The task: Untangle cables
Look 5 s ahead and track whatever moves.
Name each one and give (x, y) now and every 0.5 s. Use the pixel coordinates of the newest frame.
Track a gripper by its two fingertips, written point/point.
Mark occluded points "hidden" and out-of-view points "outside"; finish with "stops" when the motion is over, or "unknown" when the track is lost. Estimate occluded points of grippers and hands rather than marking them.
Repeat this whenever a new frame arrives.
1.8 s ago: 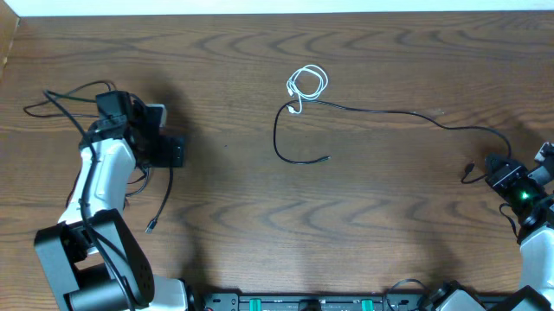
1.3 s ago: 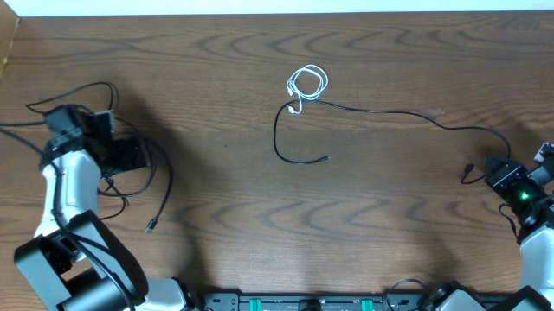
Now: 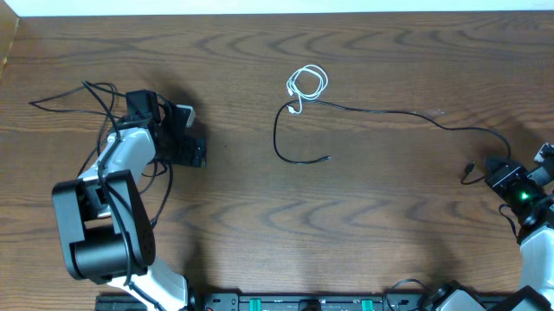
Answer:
long black cable: (106, 150) (104, 150) (87, 152) (74, 156) stops
robot's left gripper: (174, 146)/(204, 155) (156, 150)/(188, 158) (121, 157)/(155, 160) (84, 166)/(119, 158) (75, 160)/(109, 149) (100, 175)/(127, 161) (133, 153)/(162, 148) (130, 141)/(163, 140) (170, 164)/(200, 171) (151, 191)/(184, 200) (138, 199)/(169, 207)

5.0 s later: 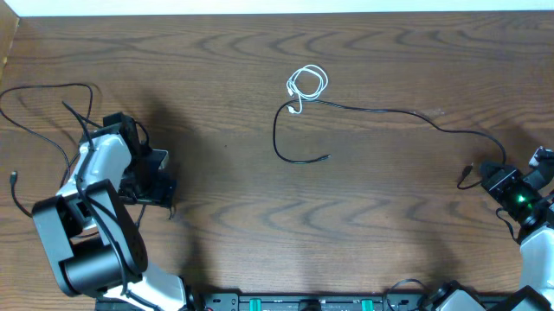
long black cable: (71, 157) (71, 157) (69, 157) (64, 157) (52, 156) (45, 157) stops
robot's left gripper: (138, 199)/(169, 207) (124, 196)/(161, 204) (101, 199)/(141, 204) (89, 188)/(130, 194) (57, 181)/(100, 182) (41, 173)/(84, 174) (88, 138)/(129, 143) (172, 96)/(205, 100) (267, 85)/(300, 104) (288, 85)/(321, 105) (289, 91)/(322, 107)

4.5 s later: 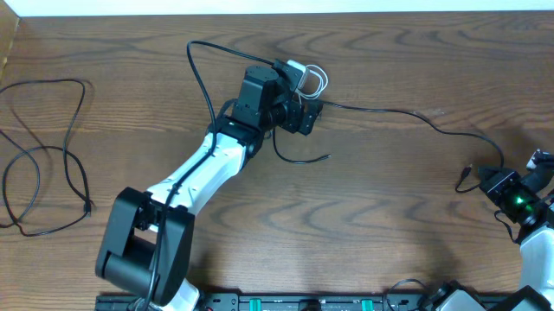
coiled white cable: (306, 86) (306, 86) (306, 86) (306, 86) (309, 79) (313, 73) (252, 66) (165, 77) (97, 94) (42, 113) (41, 145)
robot's left gripper: (288, 85)/(321, 105) (289, 91)/(322, 107) (290, 92)/(323, 106) (303, 97)/(309, 99) (306, 94)/(308, 94) (304, 55)/(305, 56) (208, 14)/(209, 14) (125, 35)/(126, 35) (52, 63)/(53, 62) outside outside

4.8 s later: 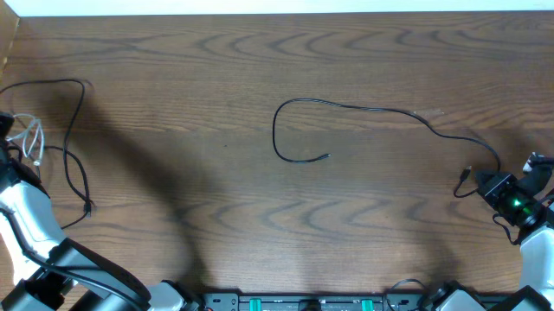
coiled white cable: (27, 136) (61, 157) (61, 157) hidden (61, 157) stops
shorter black cable: (386, 136) (386, 136) (386, 136) (386, 136) (386, 136) (386, 136) (381, 135) (375, 134) (364, 134) (343, 135) (329, 136)
robot's left gripper: outside outside outside/(19, 77) (90, 74)/(125, 62) (187, 79)/(222, 88) (240, 104)/(268, 121) (286, 117)/(307, 145) (336, 121)/(345, 159) (365, 121)/(371, 163) (378, 115)/(382, 159) (381, 116)/(384, 150)
robot's right gripper: (479, 173)/(479, 173) (479, 173)/(479, 173) (479, 173)/(479, 173) (479, 173)/(479, 173) (479, 172)/(480, 174) (479, 173)/(480, 173) (480, 173)/(480, 173) (465, 161)/(465, 161) (430, 157)/(430, 157) (386, 167)/(386, 167) (367, 177)/(367, 177)

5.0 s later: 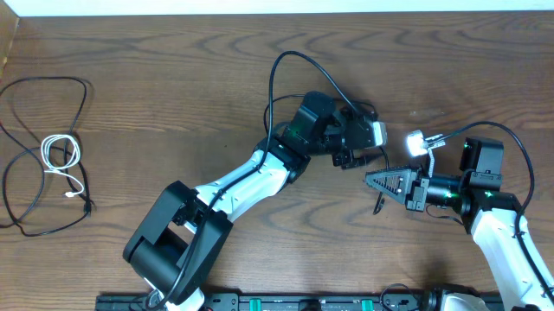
shorter black cable: (329, 136) (328, 136) (297, 110) (236, 109) (175, 108) (111, 132) (101, 132) (97, 132) (97, 129) (97, 120) (99, 122)
robot's left gripper: (381, 116)/(384, 150) (382, 131)/(382, 133) (331, 91)/(332, 92) (253, 89)/(254, 90) (172, 99)/(173, 99) (101, 125)/(103, 124) (64, 148)/(66, 146) (60, 151)/(61, 150) (61, 168)/(64, 136) (74, 155)/(93, 125) (57, 138)/(83, 111)
robot's right gripper: (367, 177)/(367, 177) (367, 177)/(367, 177) (363, 178)/(373, 169) (364, 174)/(378, 168) stops

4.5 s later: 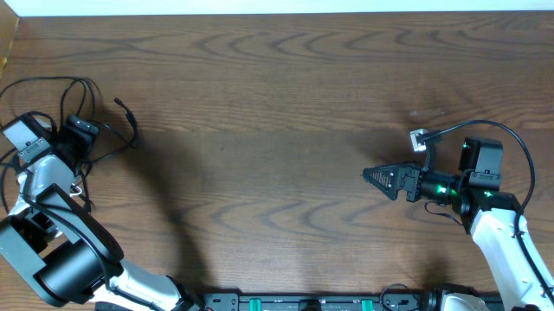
robot's left gripper: (74, 155)/(93, 125) (57, 138)/(83, 111) (38, 127)/(67, 99) (87, 112)/(123, 95) (151, 108)/(187, 104) (167, 125)/(200, 122) (159, 130)/(194, 127) (161, 134)/(195, 132) (155, 138)/(190, 136) (151, 140)/(186, 137) (141, 143)/(177, 138)

